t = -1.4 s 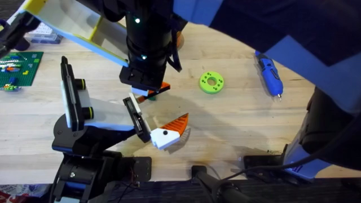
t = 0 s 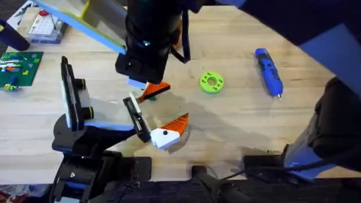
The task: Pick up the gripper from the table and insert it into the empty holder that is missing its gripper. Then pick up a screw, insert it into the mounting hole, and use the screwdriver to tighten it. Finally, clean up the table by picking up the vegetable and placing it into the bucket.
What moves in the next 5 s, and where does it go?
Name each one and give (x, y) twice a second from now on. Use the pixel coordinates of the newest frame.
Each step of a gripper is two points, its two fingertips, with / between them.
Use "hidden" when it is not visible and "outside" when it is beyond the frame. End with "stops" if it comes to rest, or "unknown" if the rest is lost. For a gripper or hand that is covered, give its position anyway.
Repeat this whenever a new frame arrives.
right gripper: (140, 87)/(139, 81) (141, 89)/(140, 84) (142, 91)/(141, 86) (142, 92)/(141, 87) stops

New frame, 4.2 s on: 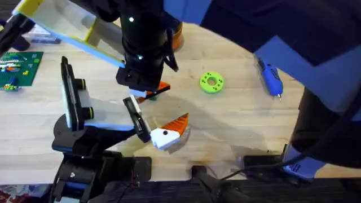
right gripper: (142, 95)/(141, 89) (142, 94)/(140, 89) (141, 94)/(140, 89) (142, 95)/(140, 89) (142, 96)/(140, 90) (141, 98)/(139, 91) (140, 104)/(136, 92) (139, 109)/(133, 93) (138, 109)/(133, 92) (150, 78)/(144, 69) (181, 71)/(176, 62)

